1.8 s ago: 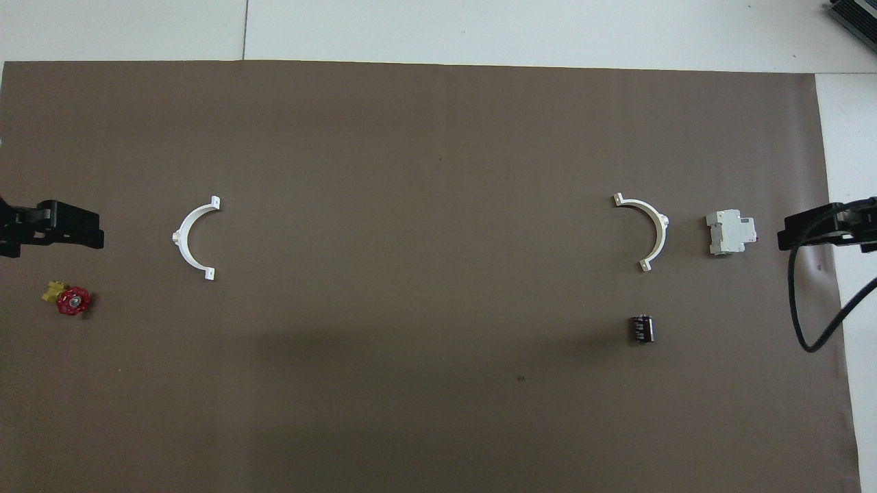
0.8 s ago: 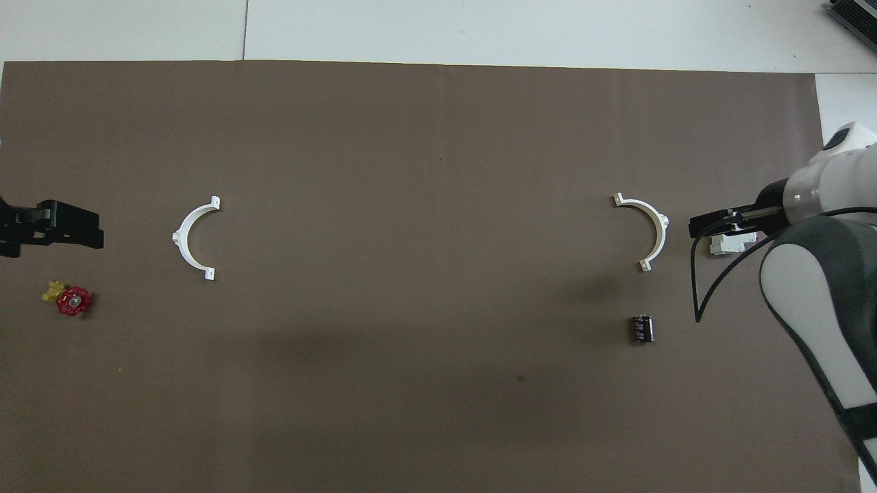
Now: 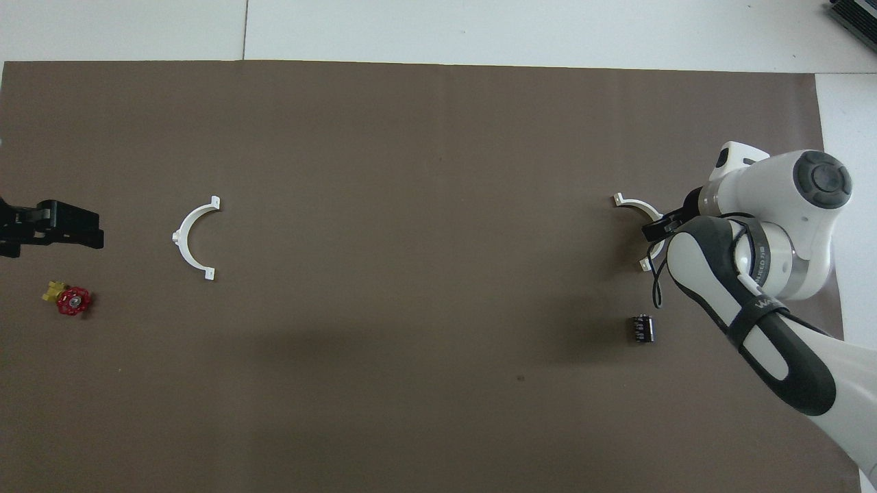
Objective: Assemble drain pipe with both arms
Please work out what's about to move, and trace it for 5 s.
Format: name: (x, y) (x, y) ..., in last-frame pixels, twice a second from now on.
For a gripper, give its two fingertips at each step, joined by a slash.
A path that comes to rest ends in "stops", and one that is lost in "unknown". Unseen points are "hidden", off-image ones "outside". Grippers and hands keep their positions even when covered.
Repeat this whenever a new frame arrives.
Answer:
white half-ring pipe clamp: (643, 231) (643, 231) (626, 228) (555, 218) (478, 235) (454, 247) (436, 256) stops
robot's left gripper: (93, 238)/(13, 247) (93, 238)/(13, 247) (93, 238)/(13, 247) (93, 238)/(13, 247) (93, 238)/(13, 247) (93, 238)/(13, 247) (93, 238)/(13, 247) (94, 239)/(14, 248) (123, 212)/(54, 222) (169, 212)/(113, 221) (190, 225)/(140, 234)
robot's right gripper: (687, 209)/(647, 229) (670, 217)/(651, 229) (665, 209)/(656, 213) (572, 217)/(561, 217) (490, 239)/(479, 238) (463, 253)/(453, 253) (454, 258)/(444, 258) (491, 245)/(446, 241) (680, 213)/(620, 206) (814, 233)/(742, 223) (854, 239)/(779, 232)

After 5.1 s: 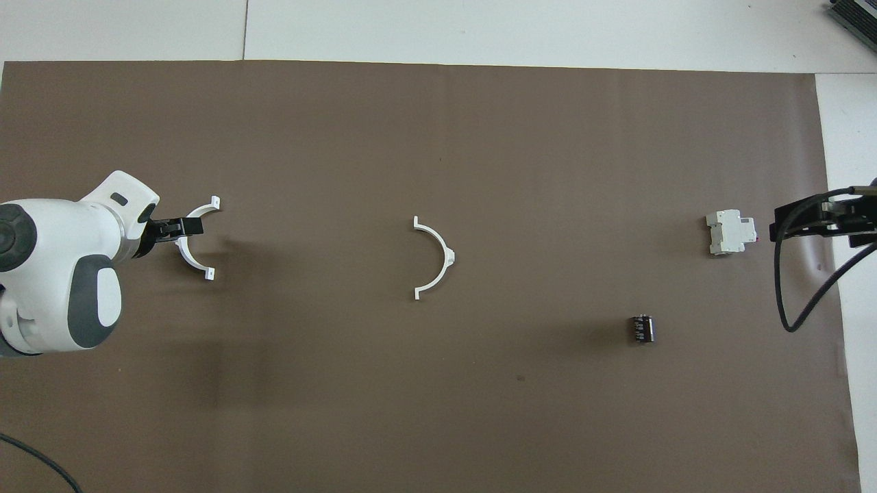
white half-ring pipe clamp: (196, 238) (196, 238) (206, 229) (257, 227) (330, 237) (371, 242) (380, 247) (391, 254) (393, 256) stops
robot's left gripper: (193, 225)/(143, 234) (203, 223)/(156, 234) (190, 224)/(178, 227) (250, 207)/(239, 211) (352, 241)/(341, 244) (351, 237)/(339, 238) (364, 241)/(353, 241) (381, 250)/(370, 249) (381, 251)/(371, 250) stops

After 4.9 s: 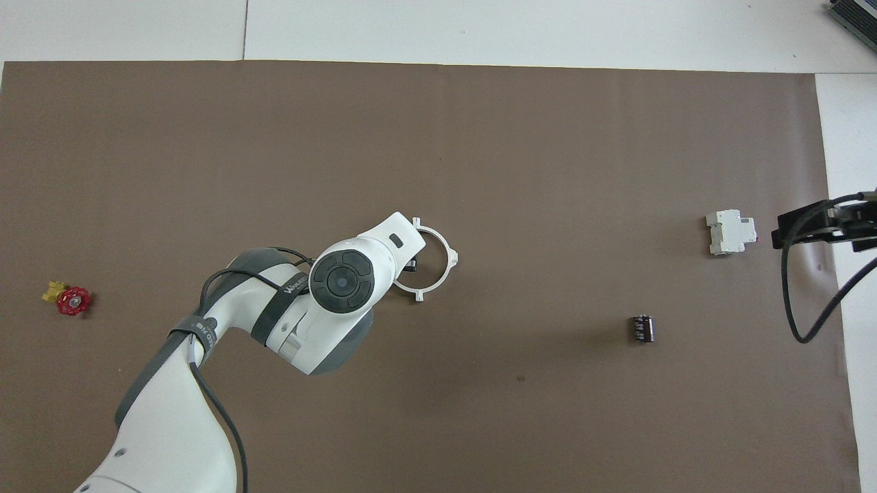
robot's left gripper: (388, 253)/(377, 252) (396, 254)/(369, 252) (389, 242)/(341, 241) (259, 220)/(197, 219) (68, 248)/outside (112, 262)/(39, 247) (77, 255)/(1, 239) (81, 249)/(4, 238) (84, 245)/(6, 237) (81, 244)/(3, 237) (81, 232)/(2, 225)

